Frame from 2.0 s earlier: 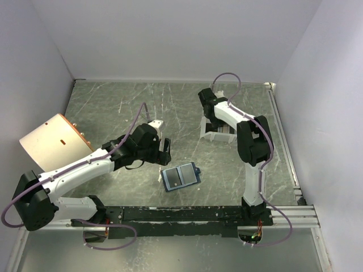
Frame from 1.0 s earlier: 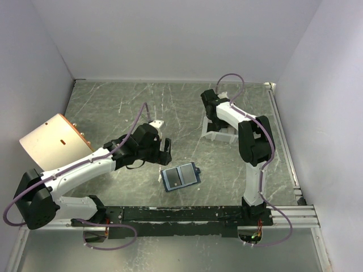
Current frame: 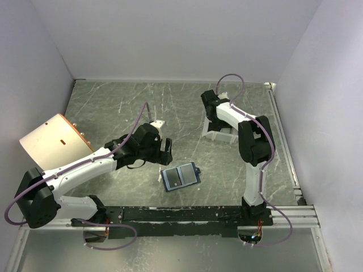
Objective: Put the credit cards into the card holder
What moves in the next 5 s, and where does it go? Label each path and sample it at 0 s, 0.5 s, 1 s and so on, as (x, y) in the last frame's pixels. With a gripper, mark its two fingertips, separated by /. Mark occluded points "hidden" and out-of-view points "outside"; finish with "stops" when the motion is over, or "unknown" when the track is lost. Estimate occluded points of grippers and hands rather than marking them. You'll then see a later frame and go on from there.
robot's right gripper: (232, 126)/(236, 125) (232, 126)/(235, 126) (232, 126)/(235, 125) (233, 124)/(235, 123) (232, 122)/(233, 122) (228, 122)/(233, 121) (230, 126)/(237, 125) (211, 123)/(229, 123) (212, 125)/(229, 124) (221, 125)/(233, 124) (227, 126)/(236, 124)

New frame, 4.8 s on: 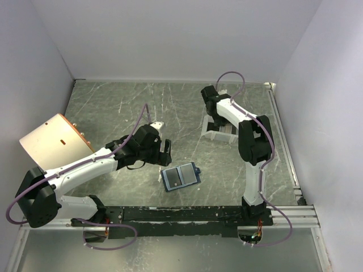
black credit card: hidden hidden hidden hidden hidden hidden hidden hidden hidden (195, 139) (183, 143)
robot's left gripper: (154, 156)/(170, 160) (154, 157)/(170, 160) (154, 157)/(170, 160) (154, 157)/(170, 160) (154, 157)/(170, 160) (154, 157)/(170, 160) (154, 157)/(170, 161) (155, 159)/(171, 162) (161, 160)/(175, 159) (170, 156)/(180, 154) (177, 151)/(181, 149)
robot's right gripper: (226, 125)/(236, 123) (230, 126)/(235, 125) (232, 127)/(237, 126) (233, 128)/(237, 127) (234, 127)/(237, 127) (234, 125)/(237, 125) (233, 125)/(233, 125) (230, 120)/(231, 120) (222, 117)/(223, 117) (195, 137)/(195, 137) (187, 138)/(187, 138)

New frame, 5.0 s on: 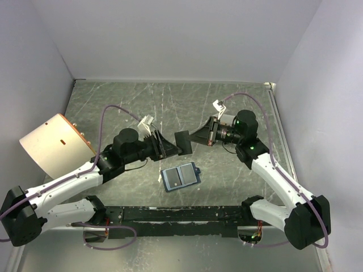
black credit card: (183, 143) (181, 145) (173, 163) (172, 176) (176, 176) stops
robot's left gripper: (177, 151)/(181, 150) (177, 148)/(177, 148) (170, 165)/(170, 165) (169, 178)/(169, 178) (173, 177)/(173, 177) stops
robot's right gripper: (187, 138)/(187, 138) (186, 142)/(187, 141) (192, 150)/(202, 151) (194, 166)/(207, 165) (198, 170)/(202, 169) (199, 173)/(200, 173) stops

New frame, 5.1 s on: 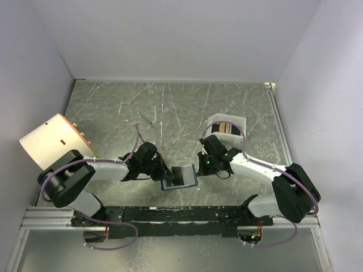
black credit card: (178, 176) (177, 176) (180, 176) (181, 176) (179, 177) (183, 176) (185, 176) (184, 176) stops
robot's left gripper: (174, 177)/(174, 177) (174, 177)/(174, 177) (176, 178)/(176, 178) (179, 178)/(179, 178) (171, 177)/(179, 173) (176, 175)/(181, 173) (179, 176)/(183, 174) (177, 175)/(186, 173) (161, 172)/(173, 168) (155, 177)/(167, 172) (152, 177)/(163, 173)

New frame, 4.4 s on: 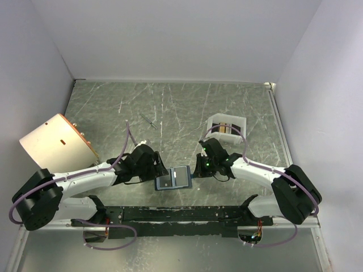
blue card holder: (173, 178) (174, 178) (175, 177) (176, 177) (178, 176) (179, 176) (176, 177) (169, 177) (165, 177) stops
black credit card: (181, 176) (182, 176) (182, 175) (183, 175) (183, 175) (183, 175) (180, 175) (175, 176) (170, 176) stops
robot's left gripper: (155, 177)/(167, 172) (152, 177)/(163, 172) (153, 179)/(162, 175) (159, 180)/(165, 177) (162, 179)/(164, 178) (166, 178)/(168, 176) (165, 177)/(165, 177) (155, 177)/(155, 177) (152, 177)/(152, 177) stops
robot's right gripper: (193, 176)/(195, 176) (193, 176)/(194, 176) (193, 176)/(194, 176) (193, 176)/(194, 176) (193, 177)/(194, 177) (193, 177)/(194, 177) (192, 177)/(193, 177) (187, 176)/(190, 175) (186, 174)/(188, 174) (172, 170)/(181, 168) (175, 171)/(180, 169)

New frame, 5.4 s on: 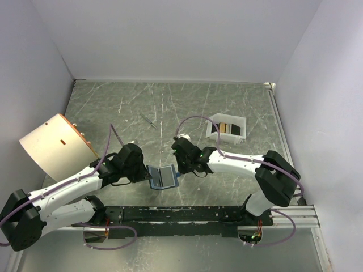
blue card holder: (163, 177) (166, 178) (168, 178) stops
robot's left gripper: (151, 176)/(151, 176) (156, 174)/(161, 172) (164, 174)/(169, 172) (163, 173)/(168, 170) (161, 170)/(164, 169) (167, 170)/(171, 169) (161, 168)/(163, 167) (165, 172)/(166, 171) (166, 173)/(168, 172) (162, 175)/(165, 174) (166, 176)/(168, 175)

